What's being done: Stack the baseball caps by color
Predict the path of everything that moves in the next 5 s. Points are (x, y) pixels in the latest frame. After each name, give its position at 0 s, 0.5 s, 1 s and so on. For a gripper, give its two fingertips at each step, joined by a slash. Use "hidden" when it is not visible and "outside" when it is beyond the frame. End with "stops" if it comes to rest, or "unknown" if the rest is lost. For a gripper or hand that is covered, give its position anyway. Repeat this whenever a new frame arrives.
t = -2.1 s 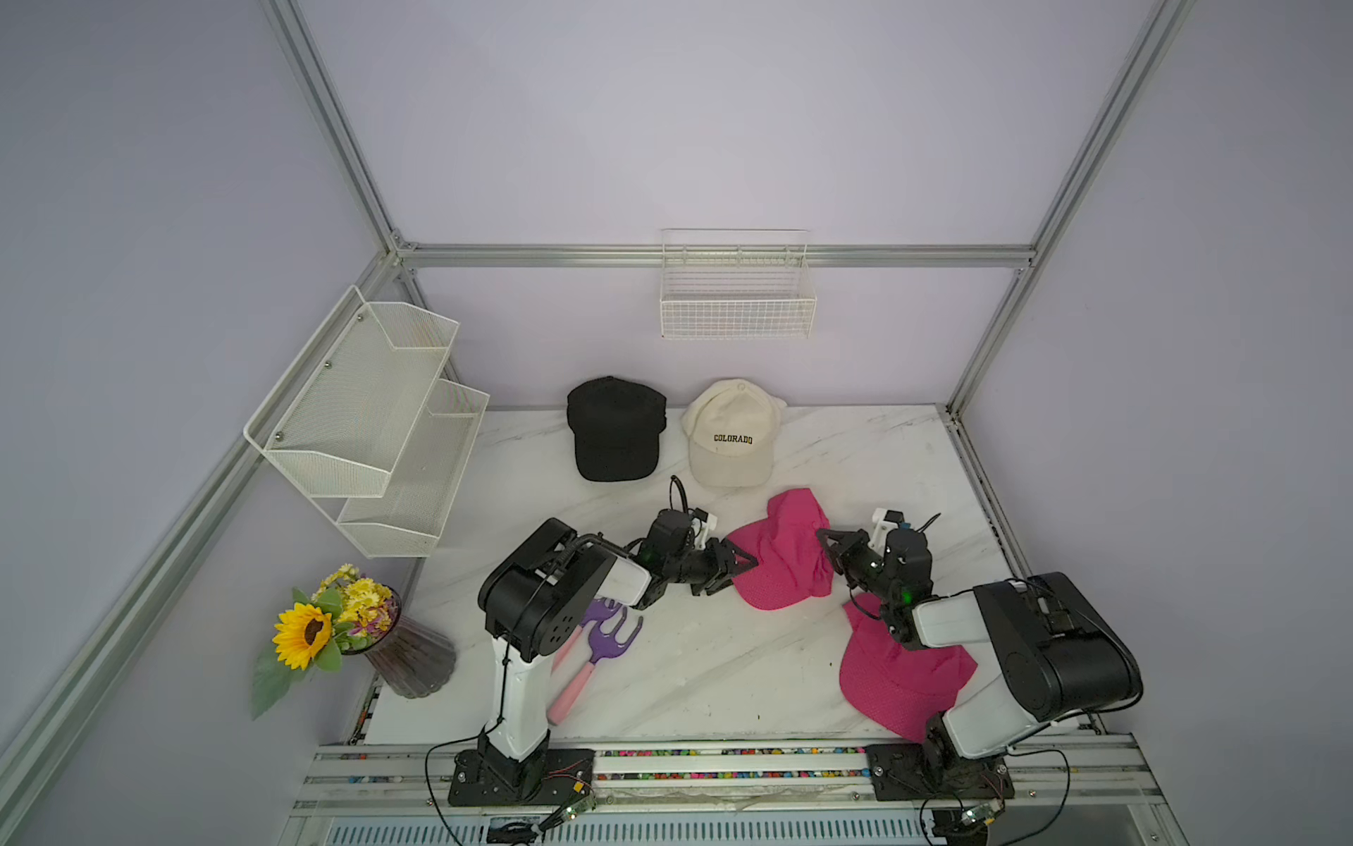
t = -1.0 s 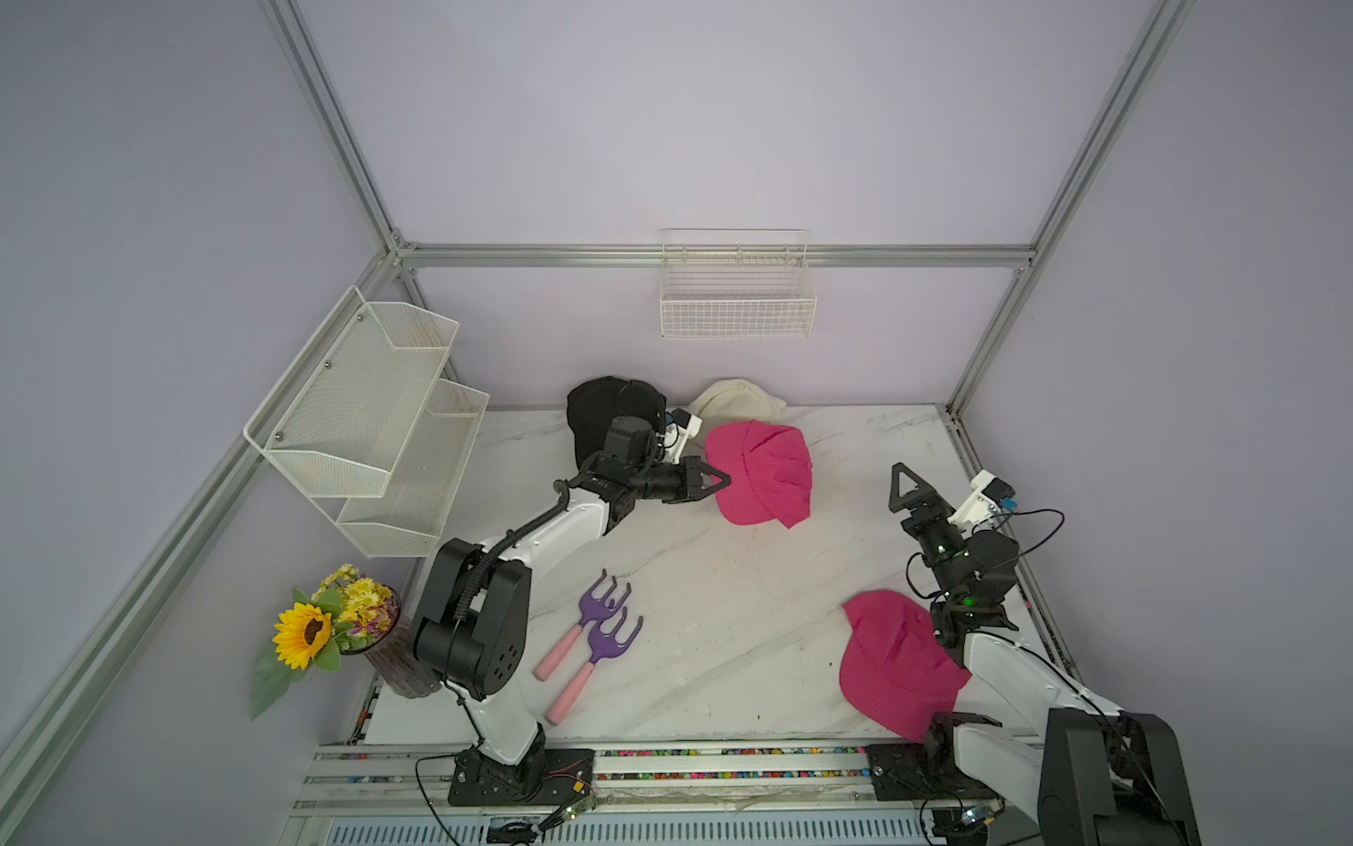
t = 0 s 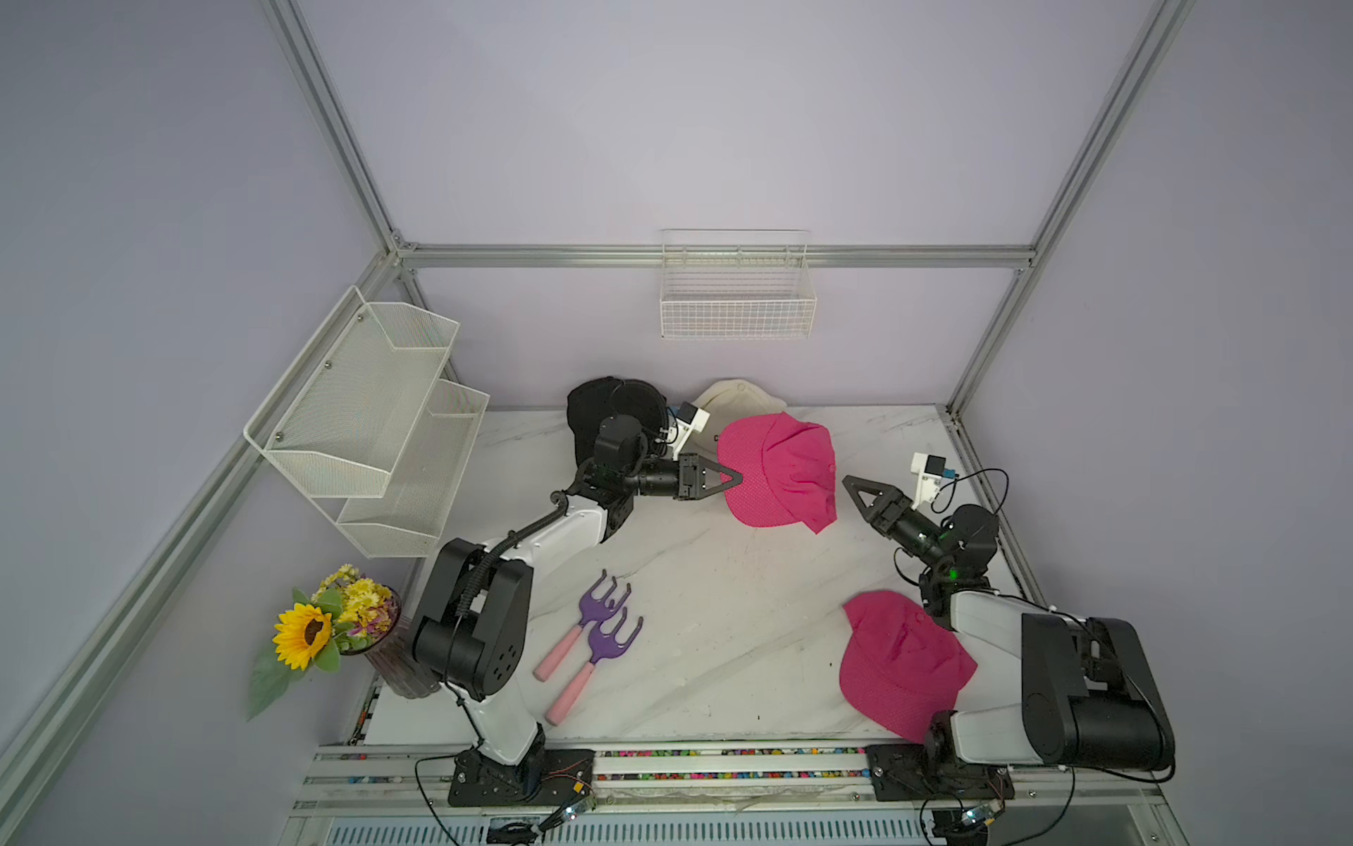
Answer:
pink baseball cap: (778, 470) (783, 476) (787, 482) (791, 486) (795, 469) (780, 441) (726, 520) (736, 540) (729, 524) stops
robot's left gripper: (741, 479)/(741, 479) (749, 483)/(750, 483) (730, 483)/(731, 483) (731, 496)/(731, 496) (718, 496)/(724, 495) (613, 497)/(651, 479) (588, 506)/(630, 486) (594, 515)/(636, 496) (602, 519)/(643, 500) stops
robot's right gripper: (847, 479)/(853, 487) (834, 475)/(839, 481) (860, 463)/(861, 463) (858, 479)/(858, 479) (856, 457)/(856, 456) (766, 422)/(769, 420) (743, 490)/(745, 487) (739, 486)/(741, 482) (726, 475)/(727, 471) (721, 471)/(721, 467) (720, 479)/(740, 436)

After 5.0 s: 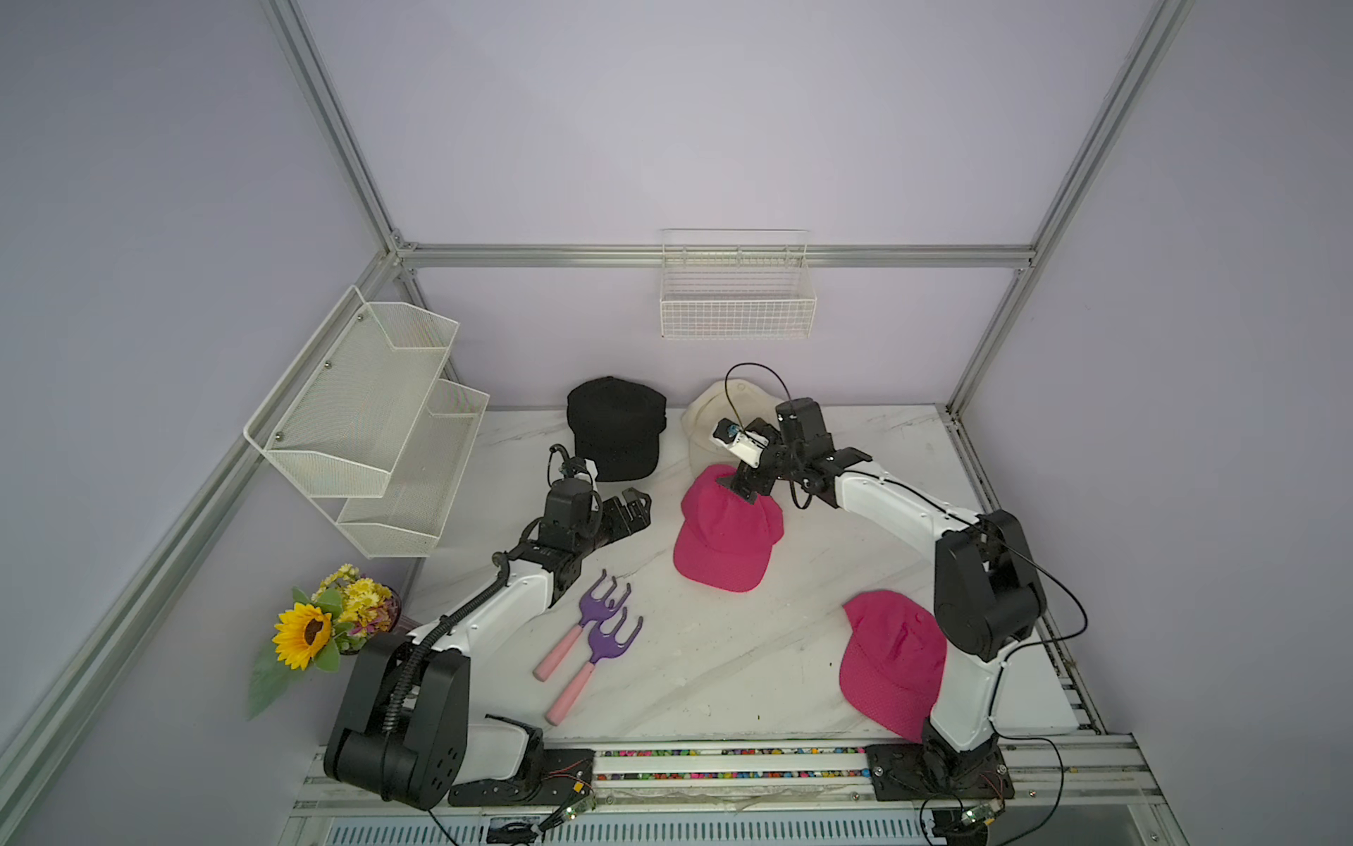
pink baseball cap: (905, 664) (905, 664) (905, 664) (905, 664) (898, 655) (866, 601) (827, 502) (843, 420) (823, 423) (828, 424) (812, 435)
robot's left gripper: (608, 517)/(649, 500) (612, 515)/(655, 500) (667, 522)/(710, 520) (682, 529)/(724, 533) (680, 531)/(721, 538) (688, 544)/(729, 550) (699, 578)/(739, 578) (724, 522)/(761, 535) (751, 477)/(785, 510) (772, 455)/(790, 477) (773, 480)/(775, 482)
robot's right gripper: (720, 479)/(740, 436) (828, 485)/(864, 491) (857, 558)/(886, 595) (870, 571)/(901, 613) (865, 606)/(891, 642) (848, 567)/(849, 569) (812, 491)/(813, 493) (841, 405)/(842, 407) (821, 411)/(821, 413) (827, 414)/(828, 417) (845, 390)/(857, 412)

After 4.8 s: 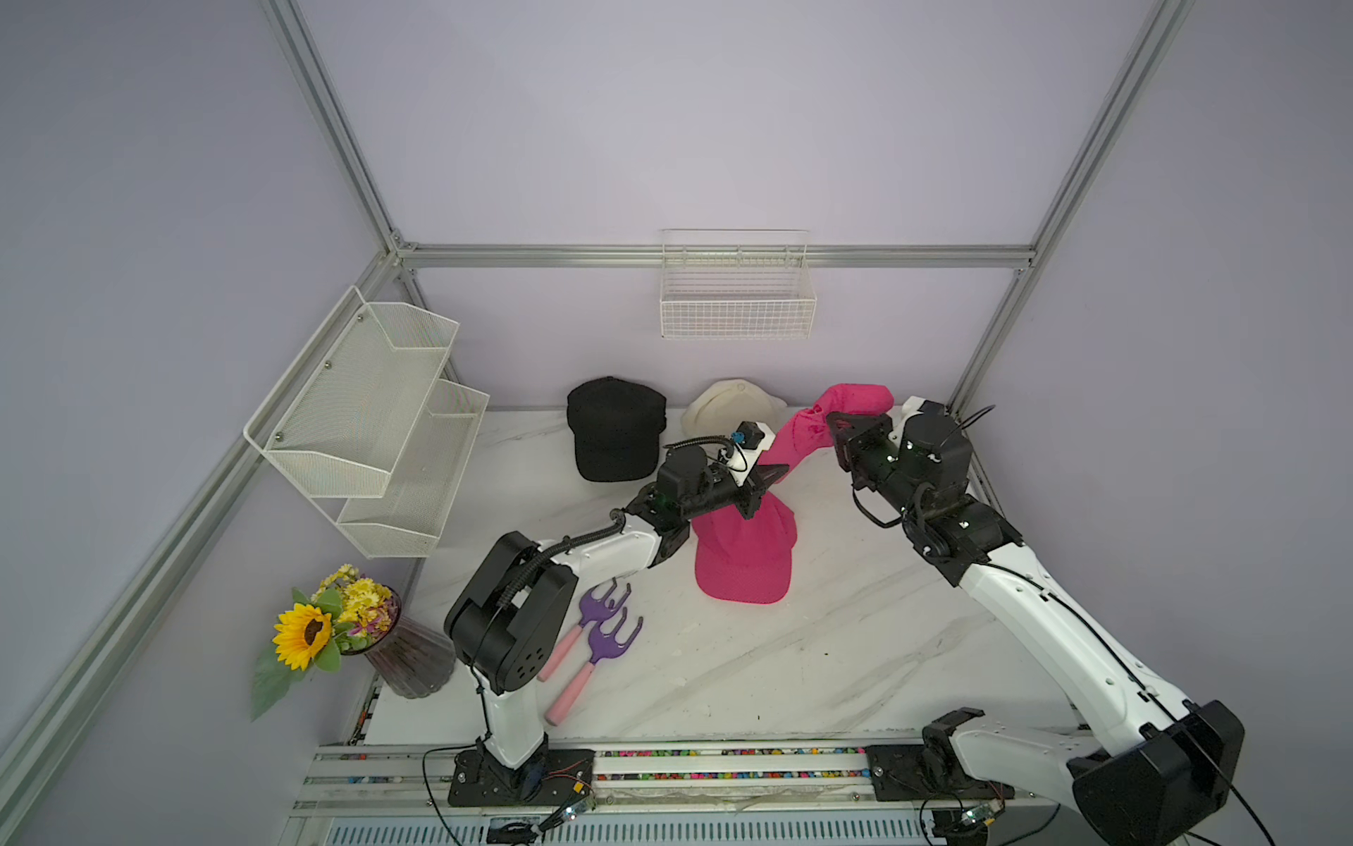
pink baseball cap: (831, 425) (785, 449) (760, 463) (762, 469) (760, 472) (748, 456) (739, 442) (734, 434) (737, 445) (746, 489) (746, 511)
robot's left gripper: (785, 465)/(787, 467) (751, 505)/(752, 506) (721, 506)/(722, 507) (721, 516)/(721, 517) (721, 516)/(721, 517) (704, 496)/(704, 497) (691, 474)/(692, 476) (692, 463)/(693, 464) (696, 471)/(697, 472) (611, 490)/(644, 476) (557, 489)/(600, 468)
robot's right gripper: (833, 413)/(834, 419) (860, 400)/(894, 410) (847, 439)/(891, 425) (817, 462)/(853, 435) (805, 470)/(822, 451) (818, 465)/(819, 463) (823, 485)/(823, 483) (807, 471)/(808, 469) (807, 454)/(808, 452) (792, 432)/(793, 430) (770, 478)/(771, 477)

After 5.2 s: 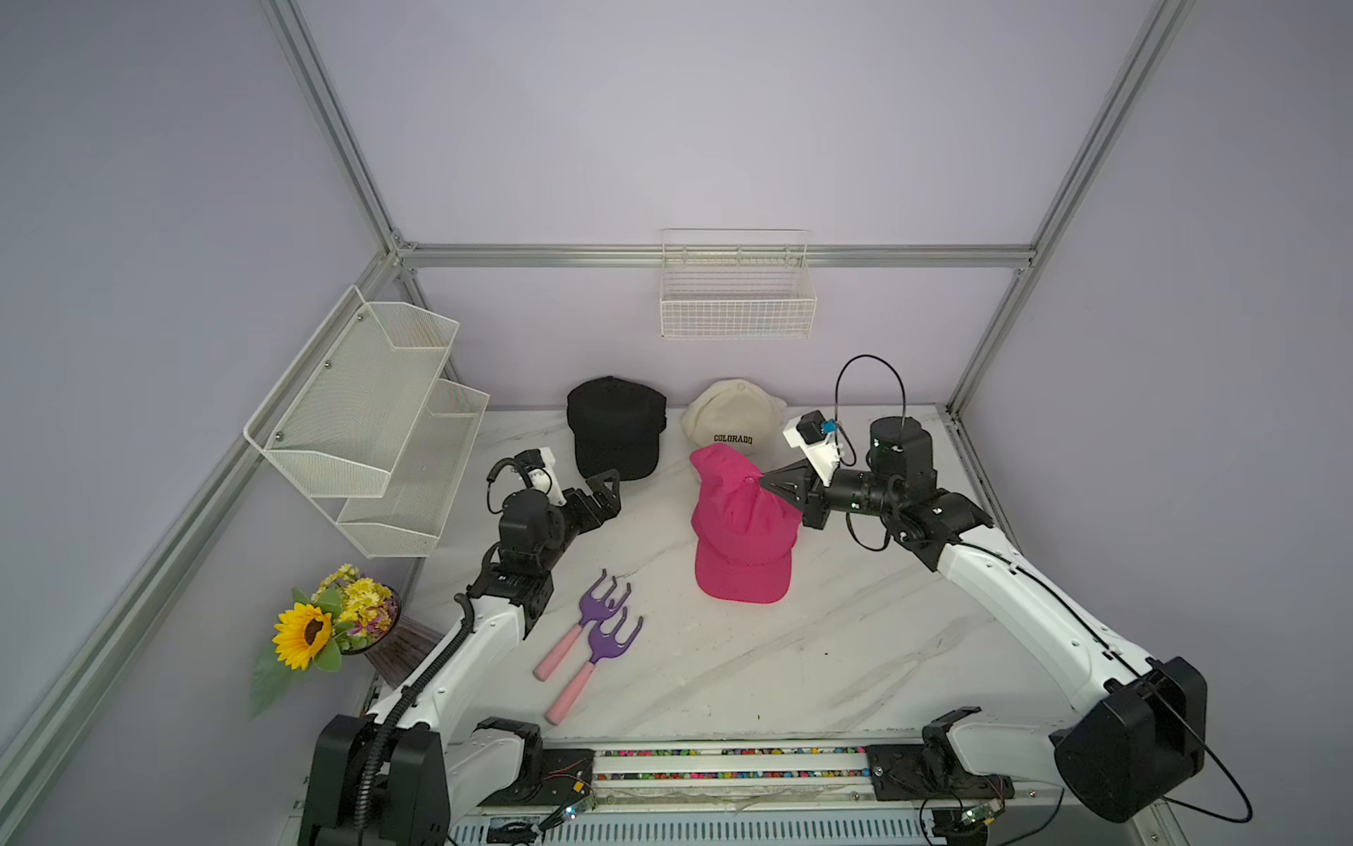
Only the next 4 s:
pink baseball cap: (742, 505) (741, 525) (751, 533) (740, 525) stops
robot's left gripper: (576, 490)/(617, 475) (607, 494)/(643, 484) (615, 488)/(649, 479) (639, 503)/(672, 498) (644, 514)/(677, 509) (590, 494)/(636, 484) (513, 519)/(569, 513) (507, 525)/(561, 522) (519, 521)/(571, 519)
robot's right gripper: (761, 482)/(762, 480) (758, 495)/(759, 493) (777, 479)/(778, 478) (757, 464)/(758, 463) (754, 467)/(754, 466) (774, 432)/(814, 421) (885, 427)/(937, 446) (935, 466)/(988, 489) (894, 467)/(950, 466)

